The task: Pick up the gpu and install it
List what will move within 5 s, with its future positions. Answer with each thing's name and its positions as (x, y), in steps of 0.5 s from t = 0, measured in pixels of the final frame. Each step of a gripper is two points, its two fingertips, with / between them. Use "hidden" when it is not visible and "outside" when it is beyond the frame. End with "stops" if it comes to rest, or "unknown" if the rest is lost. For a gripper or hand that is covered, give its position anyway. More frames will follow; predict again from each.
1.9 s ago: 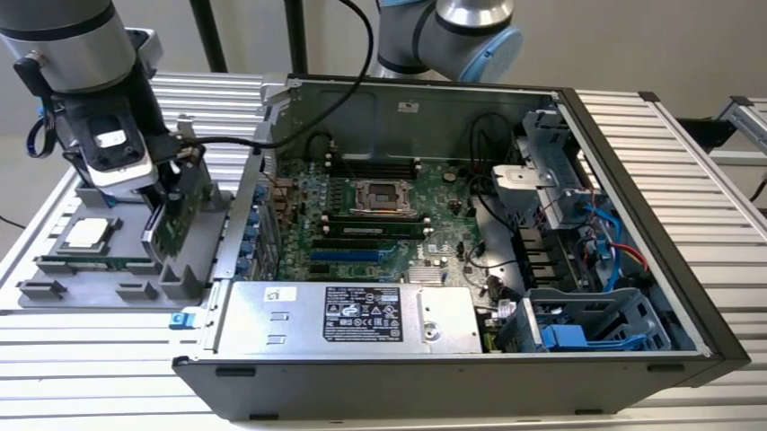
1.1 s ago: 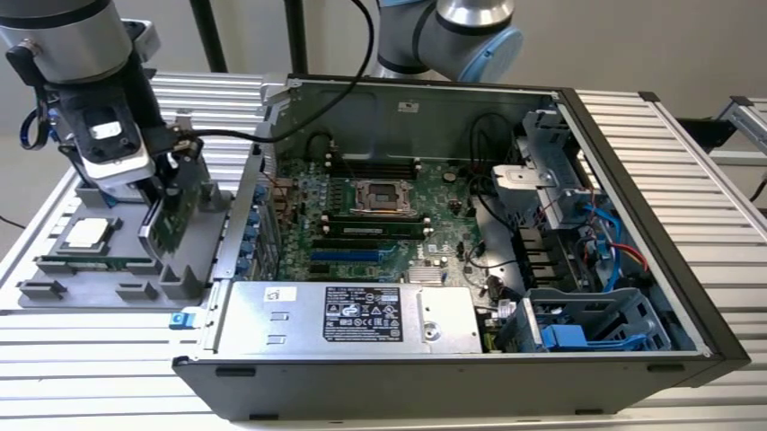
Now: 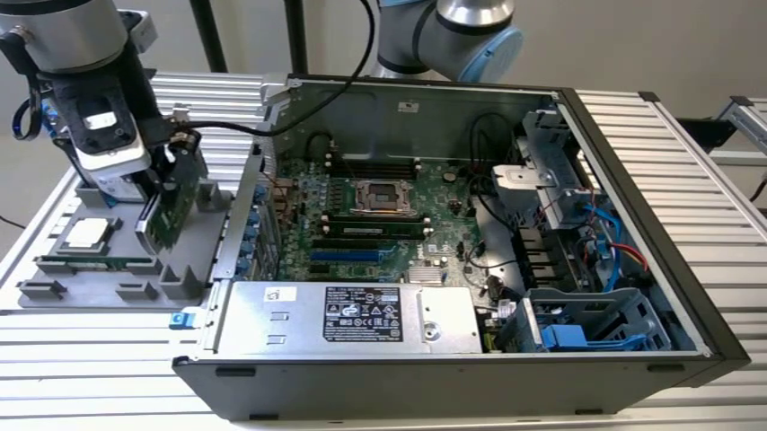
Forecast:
green graphics card: (170, 201) (169, 200) (169, 198) (168, 197) (167, 195) (166, 193) (165, 190) (163, 187) (161, 183) (160, 179) (158, 175)
gripper: (161, 202)/(161, 202) (160, 200)/(160, 200) (160, 199)/(160, 199) (159, 197)/(159, 197) (158, 195)/(158, 195) (157, 193)/(157, 193) (155, 190)/(155, 190) (154, 186)/(154, 186) (152, 182)/(152, 182) (150, 179)/(150, 179) (148, 175)/(148, 175)

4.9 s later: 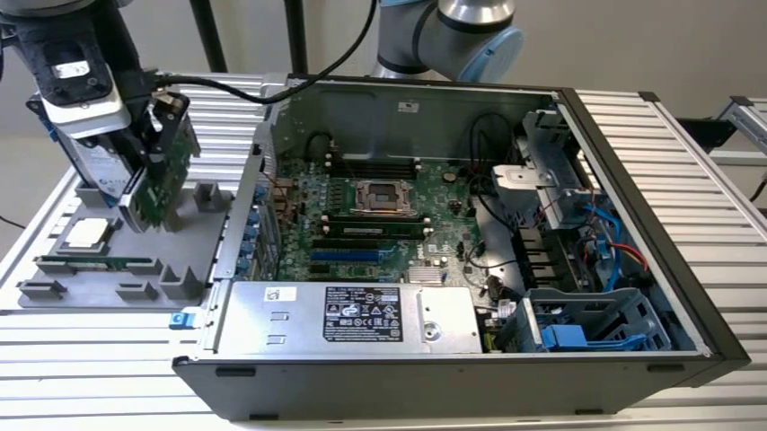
green graphics card: (158, 176) (156, 173) (155, 169) (154, 166) (152, 162) (151, 159) (150, 156) (149, 154) stops
gripper: (148, 176)/(148, 176) (147, 172)/(147, 172) (145, 169)/(145, 169) (143, 166)/(143, 166) (142, 163)/(142, 163) (140, 160)/(140, 160) (139, 157)/(139, 157) (138, 155)/(138, 155) stops

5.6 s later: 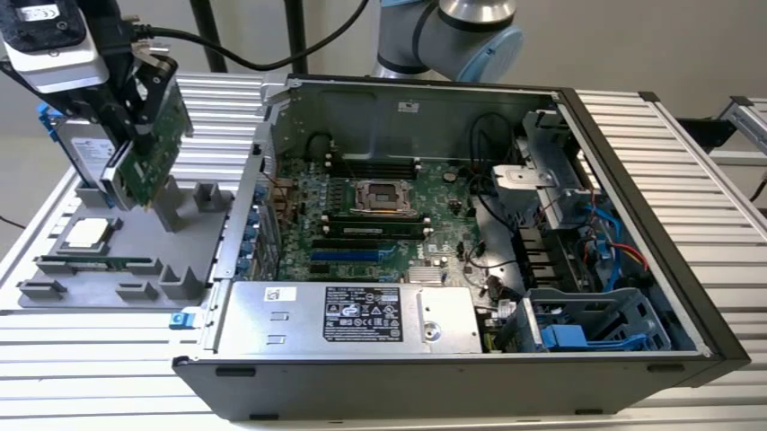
green graphics card: (145, 147) (145, 147) (144, 147) (144, 146) (143, 143) (141, 140) (140, 136) (138, 132) (137, 128) (134, 125) (132, 122)
gripper: (135, 150)/(135, 150) (135, 149)/(135, 149) (135, 148)/(135, 148) (135, 148)/(135, 148) (134, 147)/(134, 147) (132, 142)/(132, 142) (129, 137)/(129, 137) (127, 132)/(127, 132) (125, 128)/(125, 128) (122, 124)/(122, 124) (121, 121)/(121, 121)

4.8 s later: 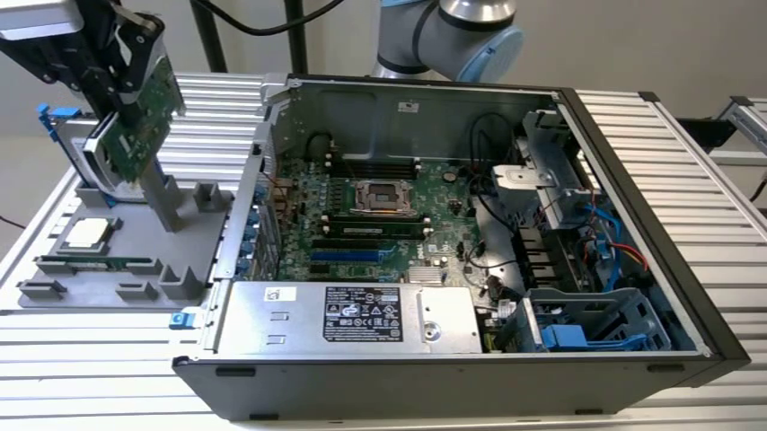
green graphics card: (133, 123) (131, 121) (130, 119) (129, 117) (128, 115) (128, 114) (127, 112) (126, 110) (124, 107) stops
gripper: (122, 122)/(122, 122) (120, 119)/(120, 119) (119, 117)/(119, 117) (118, 115)/(118, 115) (117, 113)/(117, 113) (116, 110)/(116, 110) (115, 109)/(115, 109) (114, 107)/(114, 107) (113, 104)/(113, 104) stops

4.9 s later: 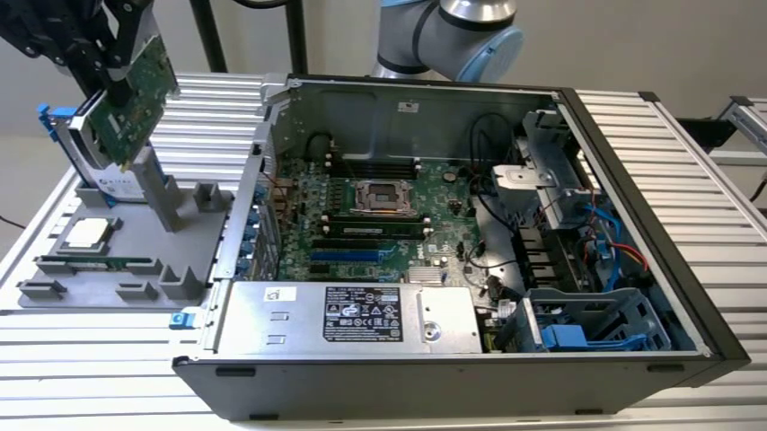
green graphics card: (122, 104) (123, 104) (127, 104) (131, 104) (135, 104) (140, 105) (144, 105) (147, 105) (150, 105) stops
gripper: (111, 101)/(111, 101) (112, 101)/(112, 101) (117, 101)/(117, 101) (120, 101)/(120, 101) (125, 101)/(125, 101) (130, 101)/(130, 101) (134, 101)/(134, 101) (137, 102)/(137, 102) (140, 102)/(140, 102) (143, 102)/(143, 102) (147, 102)/(147, 102)

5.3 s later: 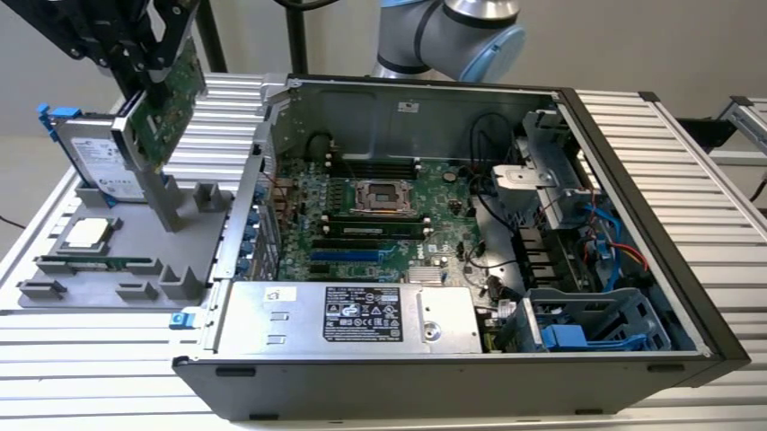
green graphics card: (158, 105) (162, 105) (165, 105) (169, 105) (173, 105) (176, 105) (180, 105) (185, 105) (188, 105) (192, 105) (196, 105)
gripper: (149, 102)/(149, 102) (152, 102)/(152, 102) (156, 102)/(156, 102) (160, 102)/(160, 102) (164, 102)/(164, 102) (169, 102)/(169, 102) (173, 103)/(173, 103) (176, 103)/(176, 103) (181, 103)/(181, 103) (185, 103)/(185, 103) (189, 103)/(189, 103)

